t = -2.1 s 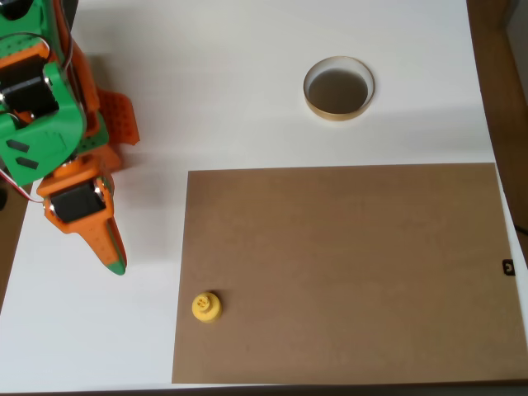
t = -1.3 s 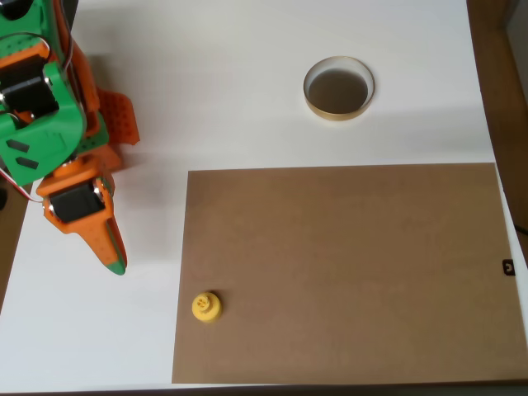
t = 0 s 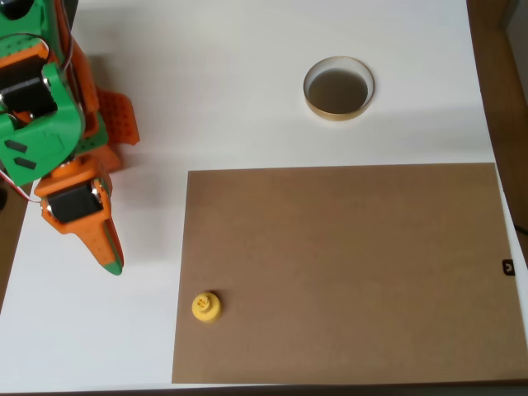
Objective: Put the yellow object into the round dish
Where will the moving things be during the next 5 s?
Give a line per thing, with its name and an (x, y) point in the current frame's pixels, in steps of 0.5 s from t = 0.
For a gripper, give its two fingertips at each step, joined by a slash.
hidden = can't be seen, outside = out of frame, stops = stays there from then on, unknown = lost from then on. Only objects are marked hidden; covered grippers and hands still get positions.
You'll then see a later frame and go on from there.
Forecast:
gripper: (121, 272)/(121, 272) (121, 272)/(121, 272) (121, 272)/(121, 272) (121, 272)/(121, 272) (121, 272)/(121, 272) (123, 269)/(124, 272) (132, 264)/(138, 276) (143, 272)/(155, 294) (161, 274)/(191, 314) (184, 272)/(225, 316) (192, 273)/(233, 314)

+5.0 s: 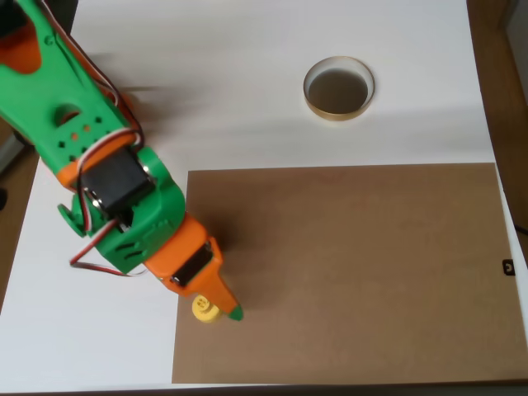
yellow knobbed cylinder: (206, 307) hidden hidden hidden hidden hidden hidden (249, 149) (263, 121) (280, 86) (303, 87)
gripper: (192, 273)/(233, 314) (188, 290)/(225, 328) (195, 301)/(222, 330) (196, 299)/(213, 317) (198, 295)/(210, 308) (199, 295)/(211, 307) (225, 235)/(241, 241) (241, 169)/(259, 169) (241, 119)/(257, 114) (270, 97)/(285, 91) (293, 97)/(307, 90)

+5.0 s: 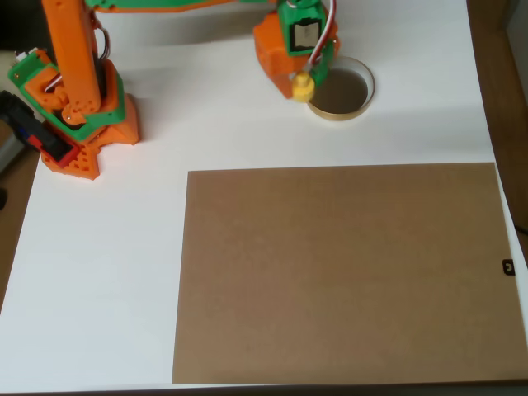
yellow knobbed cylinder: (303, 87) (330, 79) (336, 73) (336, 80) stops
gripper: (293, 97)/(307, 90) (322, 87)/(336, 80) (326, 83)/(340, 76) (322, 79)/(347, 67) (305, 82)/(334, 66) (259, 110)/(296, 91) (226, 171)/(269, 162) (191, 221)/(220, 225) (158, 248)/(173, 259) (158, 255)/(170, 267) (157, 258)/(169, 273)

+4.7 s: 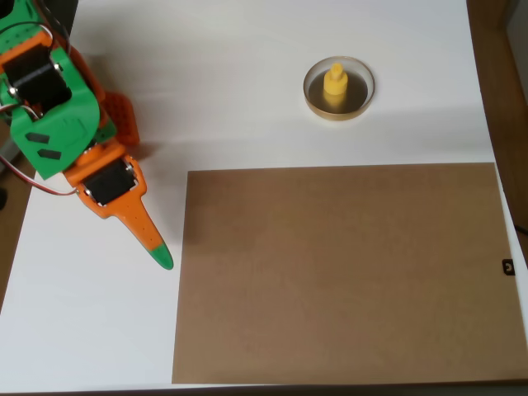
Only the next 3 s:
gripper: (158, 256)/(170, 270) (157, 258)/(168, 273) (156, 259)/(164, 272) (155, 258)/(158, 262) stops

